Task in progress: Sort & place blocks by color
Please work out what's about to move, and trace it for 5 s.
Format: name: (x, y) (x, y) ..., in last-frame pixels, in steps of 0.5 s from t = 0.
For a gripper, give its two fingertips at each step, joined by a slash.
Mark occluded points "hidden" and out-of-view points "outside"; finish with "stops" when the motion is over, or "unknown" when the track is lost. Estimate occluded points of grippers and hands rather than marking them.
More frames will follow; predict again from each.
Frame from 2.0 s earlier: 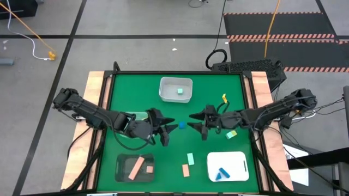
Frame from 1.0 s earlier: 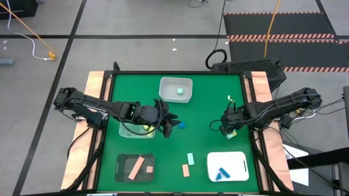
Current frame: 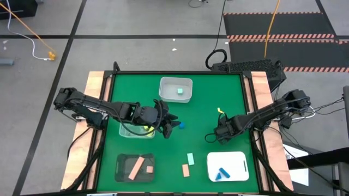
mint green cube: hidden hidden (198, 126) (188, 114) (187, 109) (186, 103) (184, 97) (183, 94) hidden hidden hidden
robot's left gripper: (178, 118)/(180, 122) (178, 118)/(181, 122) (178, 114)/(180, 120) (181, 114)/(181, 121) (182, 102)/(184, 115) (189, 100)/(190, 110) (189, 98)/(189, 103) (180, 85)/(182, 90) (176, 86)/(180, 88) (175, 87)/(180, 90) (175, 93)/(182, 96)
robot's right gripper: (227, 136)/(232, 133) (222, 136)/(225, 134) (193, 124)/(194, 123) (188, 113)/(188, 113) (188, 107)/(188, 107) (184, 104)/(184, 104) (185, 99)/(185, 99) (192, 95)/(194, 92) (195, 108)/(198, 102) (194, 110)/(198, 104) (185, 118)/(189, 112)

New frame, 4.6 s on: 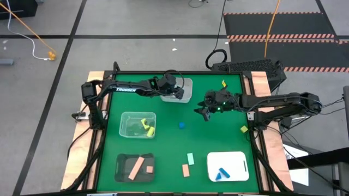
robot's left gripper: (174, 87)/(181, 90) (173, 95)/(179, 98) (168, 100)/(173, 105) (166, 105)/(170, 110) (165, 105)/(170, 110) stops
robot's right gripper: (194, 110)/(197, 105) (183, 121)/(187, 116) (178, 125)/(184, 119) (175, 126)/(182, 121) (179, 127)/(180, 126) (180, 129)/(182, 127) (180, 135)/(187, 132) (180, 133)/(187, 130) (184, 132)/(190, 128) (184, 133)/(190, 130) (187, 132)/(190, 130)

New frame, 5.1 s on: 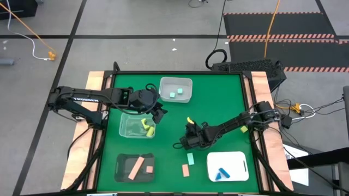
blue square block: hidden (188, 127) (207, 148) (216, 154) (224, 160) (231, 165) stops
robot's left gripper: (163, 105)/(167, 111) (163, 105)/(167, 111) (163, 105)/(167, 111) (163, 104)/(167, 110) (162, 100)/(167, 106) (163, 98)/(167, 104) (163, 96)/(168, 100) (163, 93)/(169, 96) (161, 87)/(167, 90) stops
robot's right gripper: (188, 132)/(190, 131) (187, 129)/(189, 127) (213, 158)/(213, 156) (231, 172)/(232, 170) (230, 171)/(233, 167) (213, 161)/(213, 159) (198, 123)/(199, 119) (222, 126)/(223, 118) (239, 124)/(242, 116) (244, 127)/(246, 118) (241, 130)/(243, 121)

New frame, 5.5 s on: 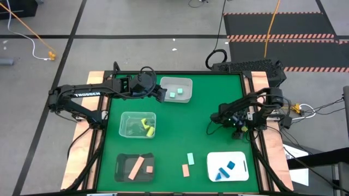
yellow square block: (244, 129) hidden hidden hidden hidden hidden hidden hidden hidden (197, 109) (193, 106)
robot's left gripper: (160, 86)/(167, 90) (160, 86)/(167, 90) (161, 86)/(167, 89) (161, 86)/(167, 89) (161, 86)/(167, 90) (161, 86)/(167, 90) (161, 86)/(167, 90) (161, 86)/(167, 90) (161, 87)/(167, 91) (166, 96)/(169, 104) (181, 100)/(181, 110)
robot's right gripper: (246, 134)/(248, 125) (244, 129)/(244, 126) (231, 124)/(231, 123) (222, 121)/(225, 116) (217, 122)/(220, 114) (219, 119)/(222, 113) (221, 121)/(226, 115) (221, 121)/(228, 118) (221, 120)/(225, 119) (195, 110)/(197, 109) (189, 106)/(189, 106)

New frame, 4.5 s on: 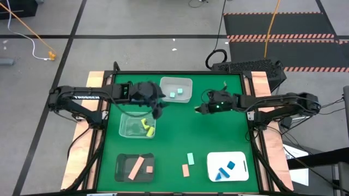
yellow square block: (197, 109) (193, 106) (190, 103) (185, 105) (184, 105) (179, 106) hidden hidden hidden hidden hidden
robot's left gripper: (166, 96)/(169, 104) (181, 100)/(181, 110) (186, 100)/(186, 110) (187, 98)/(188, 108) (186, 100)/(187, 108) (184, 104)/(186, 110) (164, 111)/(166, 116) (141, 123)/(143, 128) (137, 128)/(140, 132) (134, 126)/(141, 133) (134, 126)/(141, 134)
robot's right gripper: (195, 110)/(197, 109) (189, 106)/(189, 106) (189, 103)/(188, 103) (183, 105)/(183, 105) (183, 105)/(182, 105) (184, 107)/(183, 105) (191, 124)/(194, 119) (192, 141)/(194, 135) (191, 145)/(195, 138) (189, 155)/(195, 149) (187, 159)/(193, 154)

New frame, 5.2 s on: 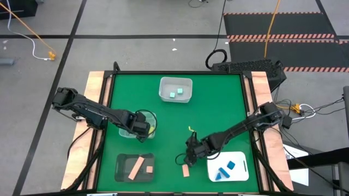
mint green rectangular block: hidden hidden hidden (191, 159) (191, 159) (191, 159) (191, 159) (191, 159) (192, 158) (197, 155) (202, 153)
robot's left gripper: (134, 126)/(141, 134) (136, 128)/(144, 135) (141, 131)/(149, 137) (141, 131)/(149, 137) (147, 130)/(156, 134) (159, 131)/(167, 133) (159, 131)/(167, 136) (156, 134)/(162, 142) stops
robot's right gripper: (187, 159)/(193, 153) (186, 150)/(190, 145) (188, 157)/(189, 150) (194, 161)/(189, 156) (193, 153)/(187, 151) (201, 156)/(195, 155) (193, 152)/(191, 146) (182, 155)/(186, 147) (187, 164)/(188, 152) (191, 162)/(191, 151) (190, 150)/(190, 139)

